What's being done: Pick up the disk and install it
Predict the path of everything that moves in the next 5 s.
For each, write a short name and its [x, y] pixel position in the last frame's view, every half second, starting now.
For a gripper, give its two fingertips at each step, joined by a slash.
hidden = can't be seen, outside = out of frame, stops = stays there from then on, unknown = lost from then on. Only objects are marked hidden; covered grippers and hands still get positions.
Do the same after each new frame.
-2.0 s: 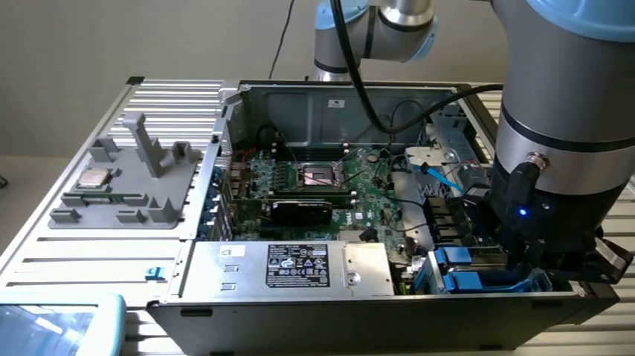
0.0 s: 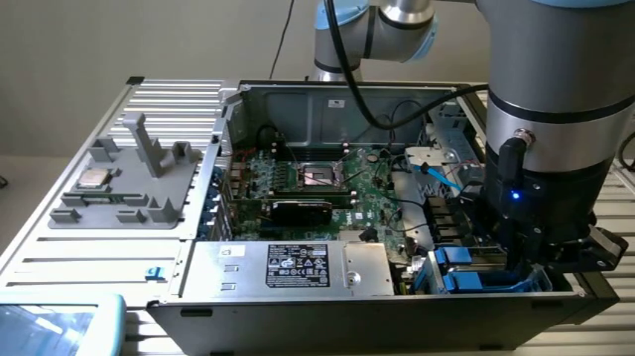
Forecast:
gripper: [524, 269]/[517, 265] [525, 270]/[518, 267] [524, 270]/[517, 267] [521, 272]/[515, 268] [518, 274]/[512, 271] [517, 277]/[511, 273] [517, 277]/[511, 273] [517, 277]/[511, 273] [517, 276]/[511, 272] [513, 271]/[507, 268] [507, 262]/[501, 258]

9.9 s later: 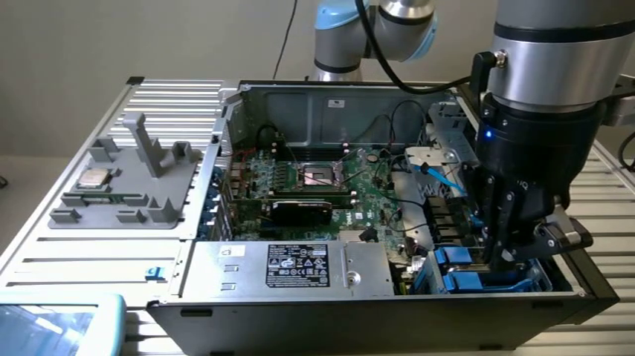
gripper: [500, 267]/[496, 262] [499, 267]/[495, 262] [495, 268]/[492, 263] [491, 269]/[488, 264] [475, 270]/[472, 265] [469, 270]/[466, 265] [468, 270]/[465, 265] [475, 269]/[472, 265] [483, 269]/[479, 264] [494, 267]/[490, 263] [498, 262]/[495, 258]

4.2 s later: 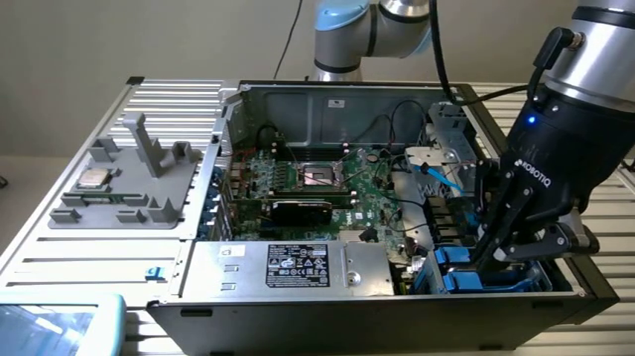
gripper: [487, 268]/[484, 263] [496, 266]/[493, 261] [499, 260]/[496, 255] [501, 259]/[497, 254] [497, 256]/[494, 251] [494, 253]/[491, 249] [494, 253]/[492, 248] [496, 251]/[493, 247] stops

